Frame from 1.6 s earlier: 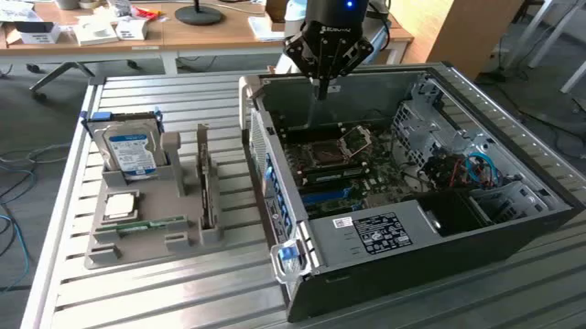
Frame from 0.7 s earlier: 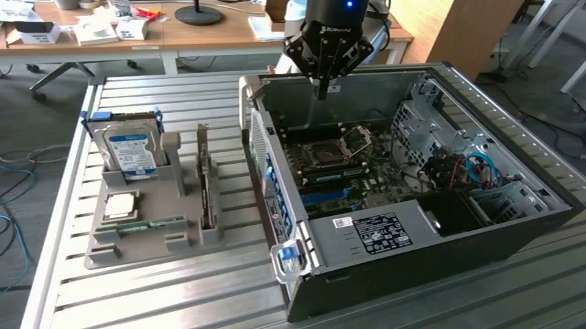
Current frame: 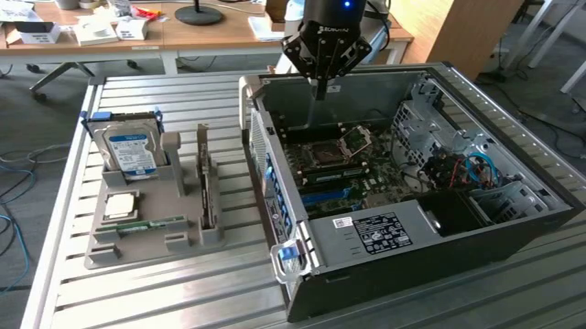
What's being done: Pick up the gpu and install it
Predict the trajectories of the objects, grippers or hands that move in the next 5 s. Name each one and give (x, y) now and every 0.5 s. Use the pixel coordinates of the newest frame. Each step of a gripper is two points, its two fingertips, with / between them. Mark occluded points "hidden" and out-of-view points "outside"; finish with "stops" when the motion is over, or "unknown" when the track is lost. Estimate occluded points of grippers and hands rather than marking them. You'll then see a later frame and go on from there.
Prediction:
gripper: (318, 97)/(317, 97) (312, 98)/(311, 98) (304, 99)/(304, 99) (295, 99)/(295, 99) (284, 100)/(284, 100) (272, 102)/(271, 102) (259, 103)/(259, 103) (246, 104)/(246, 104) (232, 105)/(232, 105) (220, 106)/(219, 106) (212, 107)/(212, 107)

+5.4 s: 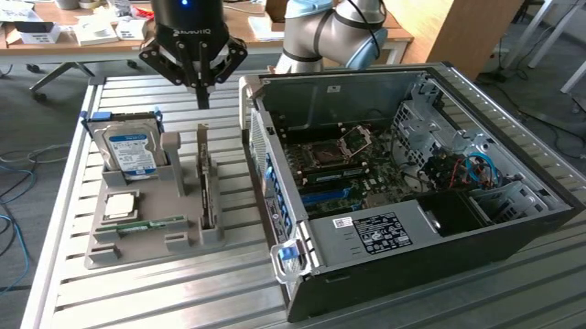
gripper: (205, 108)/(205, 108) (195, 109)/(195, 109) (194, 109)/(194, 109) (194, 110)/(193, 110) (194, 114)/(194, 114) (195, 118)/(194, 118) (195, 122)/(194, 122) stops

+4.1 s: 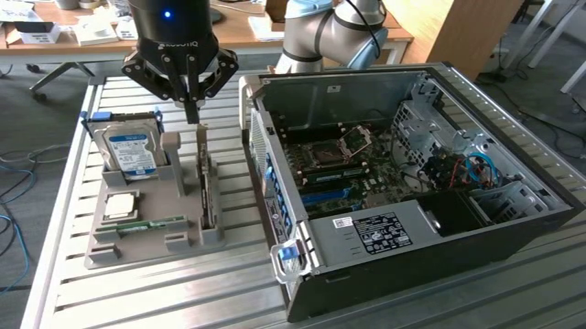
gripper: (195, 122)/(194, 122) (195, 122)/(194, 122) (198, 122)/(191, 123) (206, 121)/(182, 123) (206, 122)/(182, 124) (207, 127)/(184, 129) (208, 131)/(184, 133) (208, 136)/(186, 138) (209, 140)/(186, 142) (209, 144)/(187, 146) (210, 147)/(188, 149)

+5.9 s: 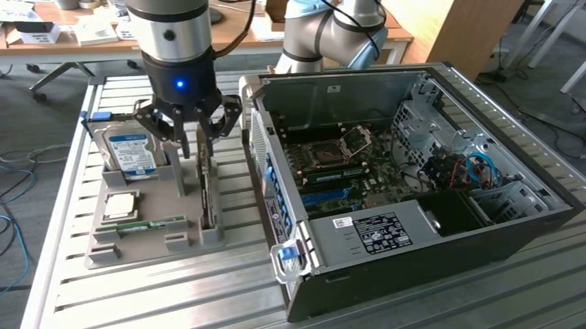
gripper: (211, 154)/(190, 156) (211, 158)/(190, 160) (212, 162)/(191, 164) (212, 165)/(192, 167) (213, 168)/(193, 170) (213, 171)/(193, 173) (214, 174)/(194, 176) stops

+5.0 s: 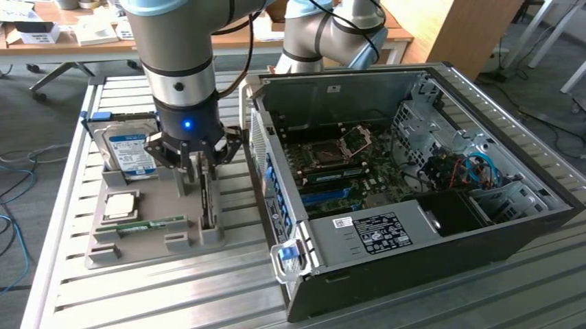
gripper: (214, 178)/(195, 180) (215, 179)/(195, 181) (215, 180)/(195, 182) (215, 180)/(196, 182) (216, 180)/(196, 183) (216, 183)/(197, 185) (216, 185)/(197, 187) (217, 187)/(198, 189) stops

